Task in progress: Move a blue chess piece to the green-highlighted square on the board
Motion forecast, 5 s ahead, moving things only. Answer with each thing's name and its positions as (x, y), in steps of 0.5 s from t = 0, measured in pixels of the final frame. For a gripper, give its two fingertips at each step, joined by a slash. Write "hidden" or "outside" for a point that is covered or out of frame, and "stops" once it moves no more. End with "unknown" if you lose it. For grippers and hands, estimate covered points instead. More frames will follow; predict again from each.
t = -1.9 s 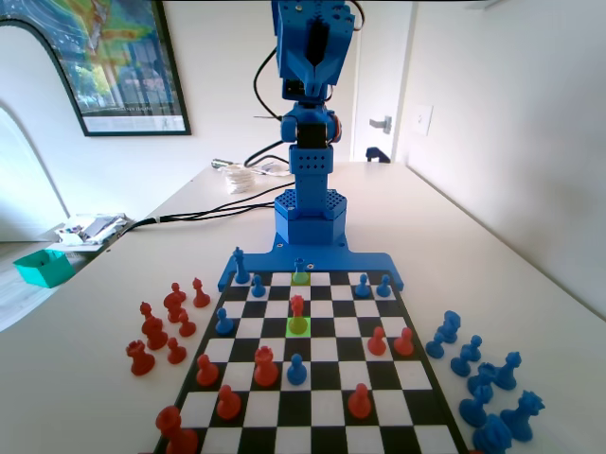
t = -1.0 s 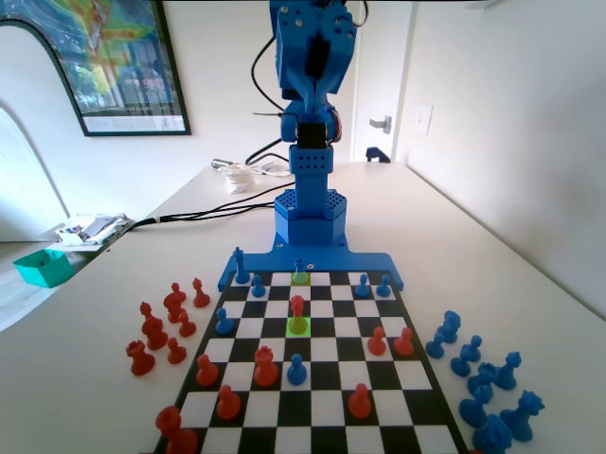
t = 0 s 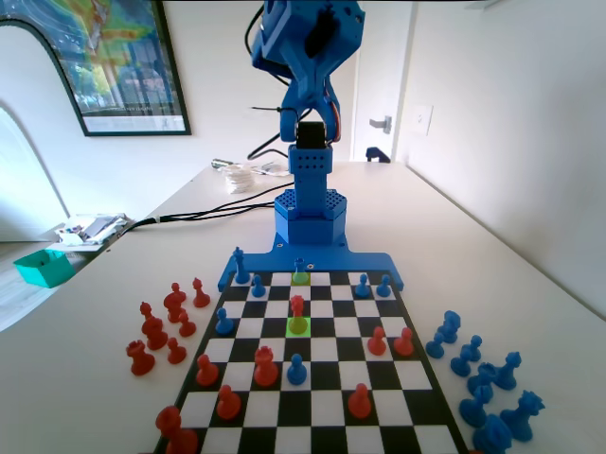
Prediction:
red chess rook: (297, 316) (297, 316) (297, 316) (297, 316) (297, 316) (298, 316) (299, 316) (300, 316) (299, 316) (301, 316) (261, 297)
gripper: (303, 130)/(303, 130) (281, 157)/(281, 157) (277, 229)/(284, 227) (282, 273)/(296, 263) (279, 305)/(294, 294) (286, 317)/(302, 307) (293, 322)/(309, 311) (301, 326)/(315, 315) (295, 335)/(310, 324) (295, 336)/(300, 332) (290, 331)/(294, 328)

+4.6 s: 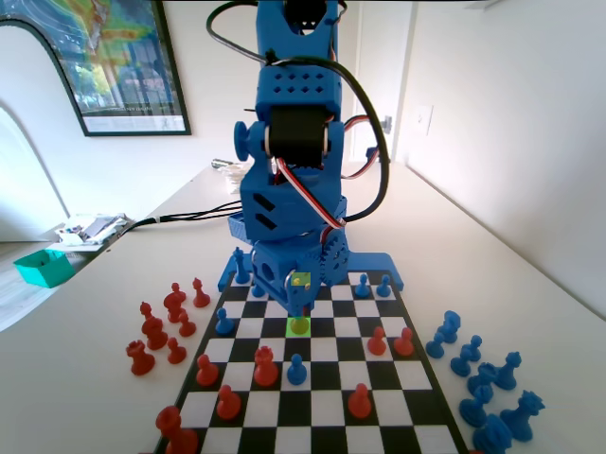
red chess rook: (301, 316) (251, 292) (200, 268) (154, 239) (135, 241) (132, 277) (138, 296) (160, 295) (166, 290) stops
gripper: (295, 336)/(299, 333) (287, 327)/(291, 323) (222, 296)/(229, 294) (147, 254)/(154, 253) (122, 243)/(127, 243) (117, 286)/(122, 285) (120, 309)/(125, 309) (145, 308)/(150, 308) (159, 299)/(171, 297) (137, 267)/(154, 264) (191, 235)/(207, 232)

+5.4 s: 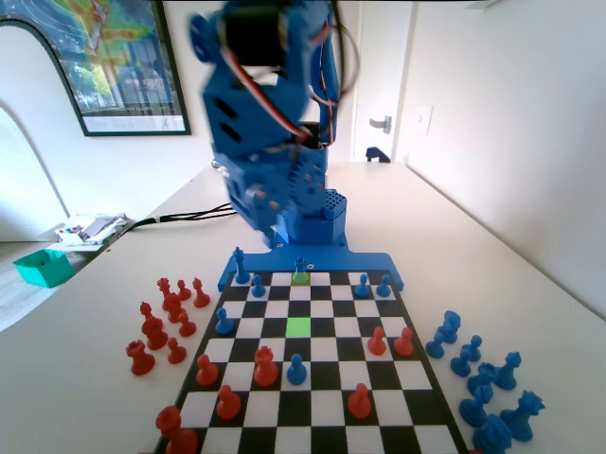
blue chess rook: (300, 272) (300, 272) (300, 272) (300, 272) (300, 272) (301, 272) (301, 268) (299, 263) (299, 284) (295, 305) (297, 310)
gripper: (270, 262)/(282, 256) (293, 276)/(305, 268) (297, 276)/(308, 269) (296, 280)/(305, 272) (298, 283)/(307, 275) (297, 289)/(305, 283) (297, 291)/(300, 289) (294, 284)/(298, 281) (291, 301)/(296, 298) (290, 330)/(296, 327) (287, 337)/(293, 335)

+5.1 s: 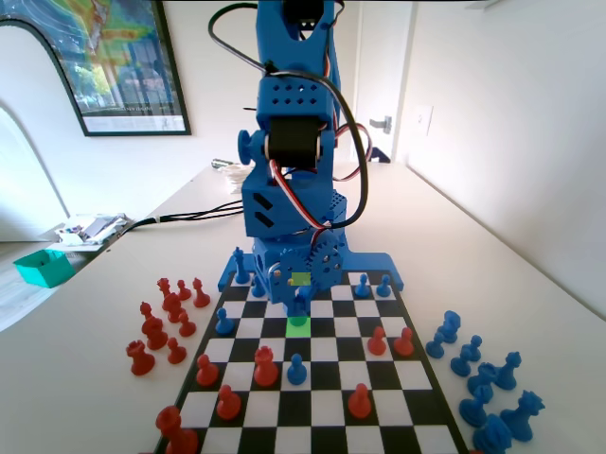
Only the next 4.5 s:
gripper: (289, 337)/(295, 335) (292, 340)/(298, 337) (290, 346)/(297, 343) (287, 348)/(304, 342) (277, 334)/(296, 327) (289, 281)/(309, 276) (302, 174)/(304, 174) (306, 120)/(306, 120) stops

